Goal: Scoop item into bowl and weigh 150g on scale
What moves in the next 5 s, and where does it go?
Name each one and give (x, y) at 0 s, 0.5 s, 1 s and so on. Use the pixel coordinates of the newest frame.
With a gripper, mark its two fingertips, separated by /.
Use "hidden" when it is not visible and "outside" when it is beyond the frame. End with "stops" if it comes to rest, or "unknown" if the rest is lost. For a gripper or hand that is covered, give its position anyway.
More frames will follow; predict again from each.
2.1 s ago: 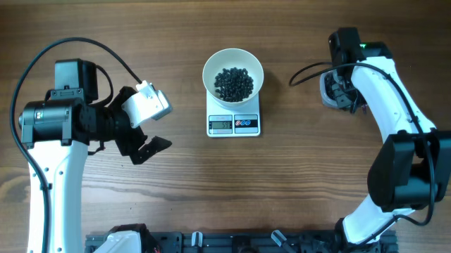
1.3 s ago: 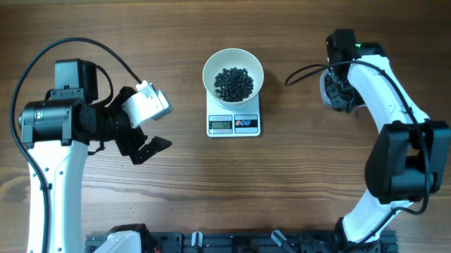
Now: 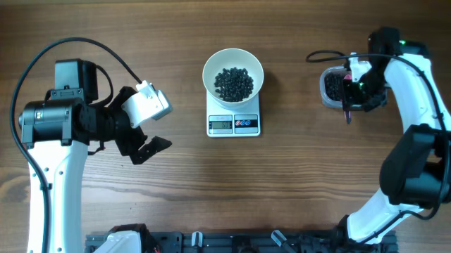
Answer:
pink measuring scoop: (347, 91) (354, 91) (349, 89) (360, 89) (350, 79) (300, 67) (256, 71) (243, 67) (245, 63) (244, 62) hidden
robot's right gripper: (346, 109)/(346, 109) (353, 108)/(354, 108) (349, 105)/(349, 105) (358, 105)/(359, 105) (350, 97)/(350, 97) (307, 86)/(307, 86) (262, 93)/(263, 93) (253, 87)/(253, 87) (263, 80)/(264, 80) (264, 77)/(264, 76) (264, 83)/(264, 83)

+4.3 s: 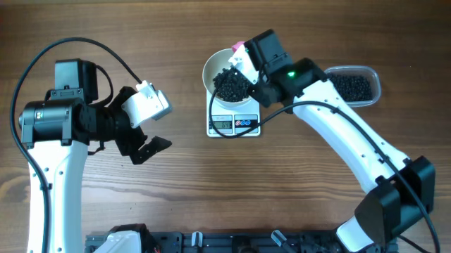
pink measuring scoop: (244, 62) hidden hidden hidden hidden (350, 91) (352, 93) (353, 94) (348, 95) (344, 95) (343, 90)
robot's right gripper: (262, 80)/(263, 79) (263, 79)/(263, 78) (278, 93)/(278, 92) (354, 99)/(355, 99) (355, 103)/(355, 103) (346, 106)/(349, 105) (346, 106)/(349, 105) (354, 109)/(354, 109) (354, 108)/(354, 108) (339, 110)/(340, 110) (346, 108)/(347, 108)

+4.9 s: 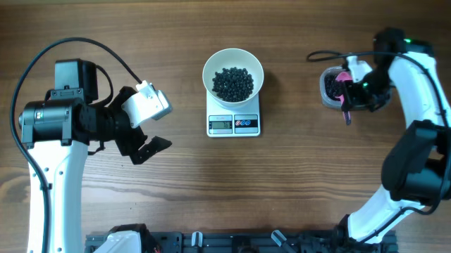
pink measuring scoop: (343, 91) (345, 88) (336, 94) (332, 98) (342, 94) (352, 90) (345, 84) (325, 76) (294, 72) (262, 76) (255, 79)
robot's right gripper: (345, 109)/(345, 109) (347, 106)/(347, 106) (356, 109)/(356, 109) (329, 111)/(329, 111) (336, 112)/(336, 112) (346, 106)/(346, 107) (342, 106)/(342, 106) (330, 97)/(330, 97) (282, 97)/(283, 97) (256, 100)/(257, 100) (257, 103)/(257, 103)

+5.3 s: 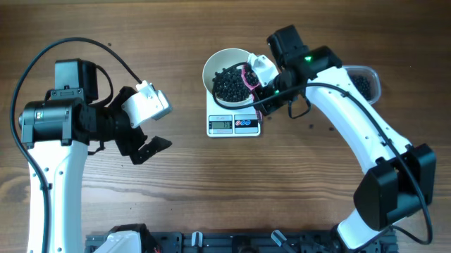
pink measuring scoop: (252, 82) (255, 81) (255, 81) (254, 80) (254, 79) (254, 79) hidden hidden hidden (335, 87) (349, 85)
robot's right gripper: (257, 105)/(257, 105) (260, 98)/(260, 98) (261, 99)/(261, 99) (266, 96)/(267, 96) (261, 94)/(261, 94) (266, 94)/(266, 93) (269, 88)/(270, 88) (271, 83)/(271, 83) (287, 89)/(288, 89) (345, 99)/(346, 98) (346, 101)/(347, 101)

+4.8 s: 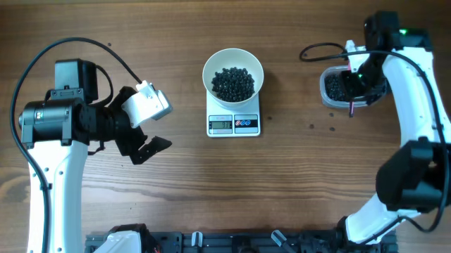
pink measuring scoop: (350, 84) (346, 88) (347, 90) (347, 93) (349, 93) stops
robot's right gripper: (350, 99)/(351, 98) (346, 105)/(350, 104) (350, 105)/(357, 104) (345, 110)/(361, 110) (332, 87)/(365, 103) (341, 101)/(363, 132) (331, 114)/(341, 140) (337, 106)/(342, 125) (341, 108)/(343, 116) (340, 103)/(343, 121) (338, 107)/(340, 122)

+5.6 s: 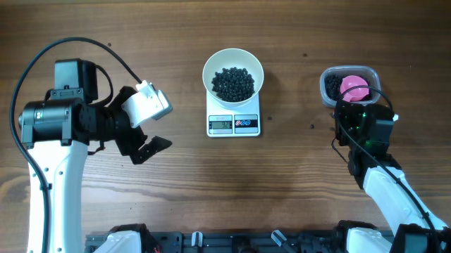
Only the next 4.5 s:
pink measuring scoop: (352, 92) (351, 92) (351, 92) (350, 93) (351, 94) (354, 94) (357, 95) (360, 95) (368, 85) (376, 83)
robot's right gripper: (341, 103)/(341, 115) (338, 101)/(338, 112) (338, 103)/(338, 110) (338, 106)/(338, 106) (332, 108)/(332, 109) (336, 111)/(336, 112) (344, 107)/(345, 108) (348, 105)/(348, 106) (357, 101)/(358, 102) (370, 100)/(370, 101)

